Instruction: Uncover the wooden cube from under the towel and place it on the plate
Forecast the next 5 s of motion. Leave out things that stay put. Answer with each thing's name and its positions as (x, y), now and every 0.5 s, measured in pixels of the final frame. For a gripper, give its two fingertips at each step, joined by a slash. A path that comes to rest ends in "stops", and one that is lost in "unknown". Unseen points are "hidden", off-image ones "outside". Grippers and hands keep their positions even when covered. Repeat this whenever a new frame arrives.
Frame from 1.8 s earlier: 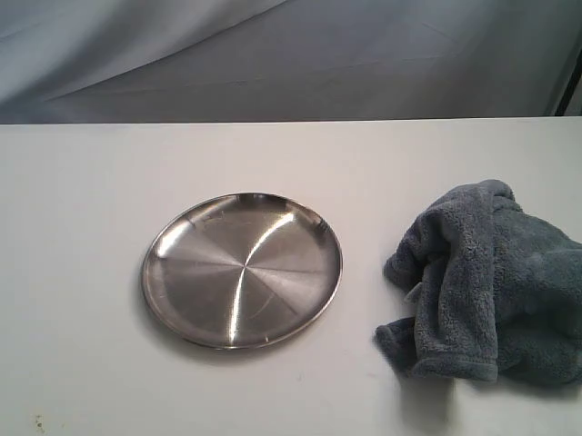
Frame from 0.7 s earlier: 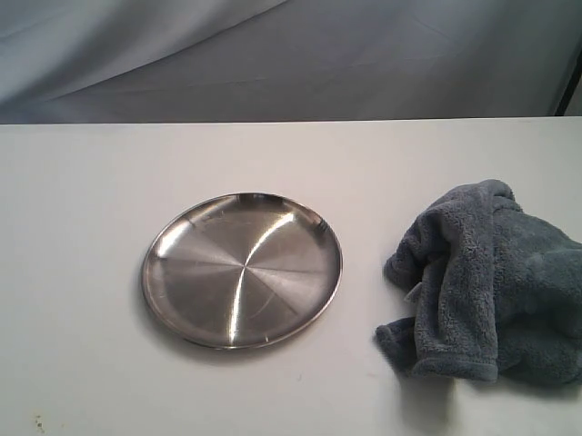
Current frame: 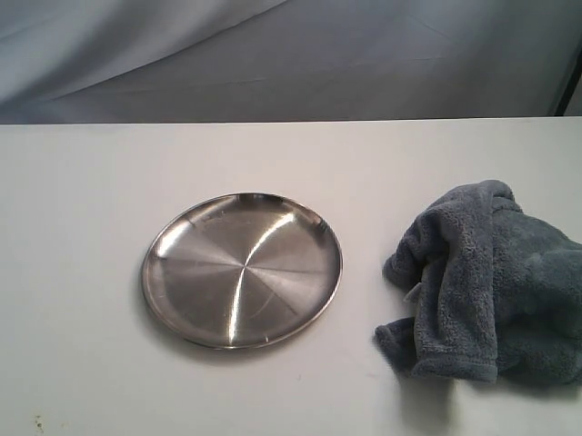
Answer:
robot's right gripper: outside outside outside outside (539, 97)/(539, 97) (449, 138)/(449, 138) (498, 150)/(498, 150) outside (455, 252)/(455, 252) (436, 216)/(436, 216) (463, 206)/(495, 183)

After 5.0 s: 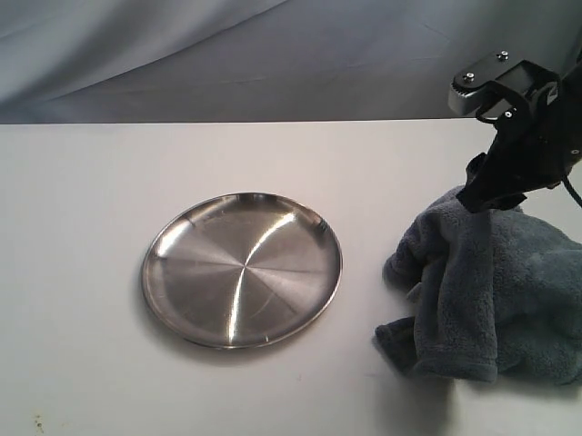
grey towel: (491, 286) (488, 284) (485, 282) (480, 282) (473, 285) (460, 273) (447, 245) (423, 212) (413, 181) (432, 132) (459, 79)
wooden cube: hidden hidden hidden hidden hidden hidden (467, 288) (465, 286) (450, 283) stops
robot's right gripper: (463, 206)/(495, 183) (448, 248)/(496, 216) (441, 255)/(488, 224) (407, 270)/(414, 264) (406, 244)/(414, 238) (386, 226)/(393, 220) (391, 175)/(398, 169) (391, 137)/(399, 130) (392, 82)/(402, 75) (401, 28)/(411, 18) outside

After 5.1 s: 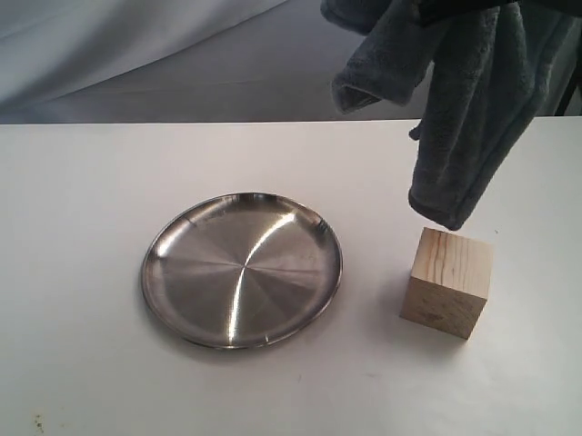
grey towel: (464, 68) (418, 134) (423, 164) (427, 191) stops
robot's right gripper: outside (408, 71)/(418, 66) (426, 124)/(436, 121) (406, 167)/(438, 155) (399, 141)/(469, 124) (387, 97)/(456, 61) (443, 219)/(487, 161) (450, 246)/(491, 182) (427, 251)/(470, 194) (436, 285)/(464, 224) (436, 301)/(461, 241)

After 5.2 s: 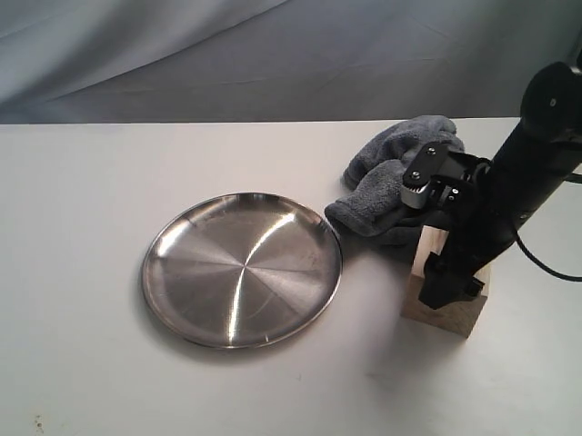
grey towel: (424, 188) (415, 194) (411, 199) (415, 207) (420, 217) stops
wooden cube: (447, 282) (434, 274) (434, 235) (444, 252) (450, 317) (443, 323) (438, 327) (434, 332) (433, 333) stops
robot's right gripper: (425, 301)/(452, 243) (425, 316)/(432, 254) (414, 265)/(429, 197) (435, 263)/(453, 194) (432, 343)/(446, 280) (421, 342)/(438, 282) (419, 348)/(441, 284) (425, 355)/(445, 293) (430, 329)/(452, 266) (432, 335)/(453, 275) (428, 348)/(449, 290)

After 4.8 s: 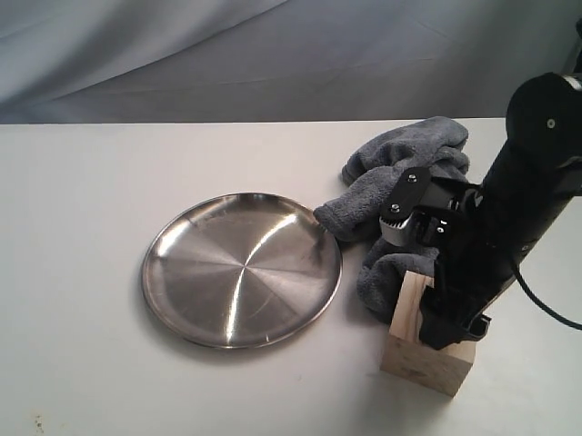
wooden cube: (431, 333) (431, 337) (432, 336) (436, 332) (436, 332) (436, 332) (436, 332) (435, 332) (435, 331) (438, 299) (426, 279)
robot's right gripper: (430, 343)/(450, 286) (424, 361)/(450, 292) (426, 359)/(451, 286) (431, 344)/(459, 271) (419, 347)/(449, 279) (418, 342)/(447, 279) (419, 343)/(447, 280) (418, 344)/(444, 280) (418, 337)/(440, 282) (428, 340)/(449, 282) (417, 292)/(439, 229)

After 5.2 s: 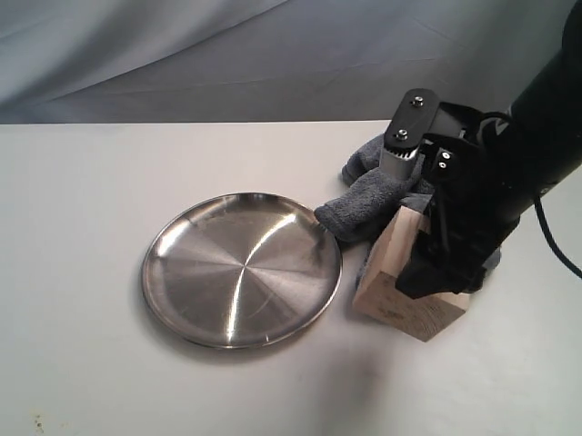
wooden cube: (416, 274) (345, 235) (264, 225) (256, 239) (252, 243) stops
robot's right gripper: (404, 286)/(425, 224) (332, 241)/(357, 186) (248, 239)/(274, 184) (232, 244)/(261, 197) (229, 238)/(263, 195) (214, 233)/(262, 186) (214, 132)/(273, 74) (324, 89)/(391, 30) outside outside outside

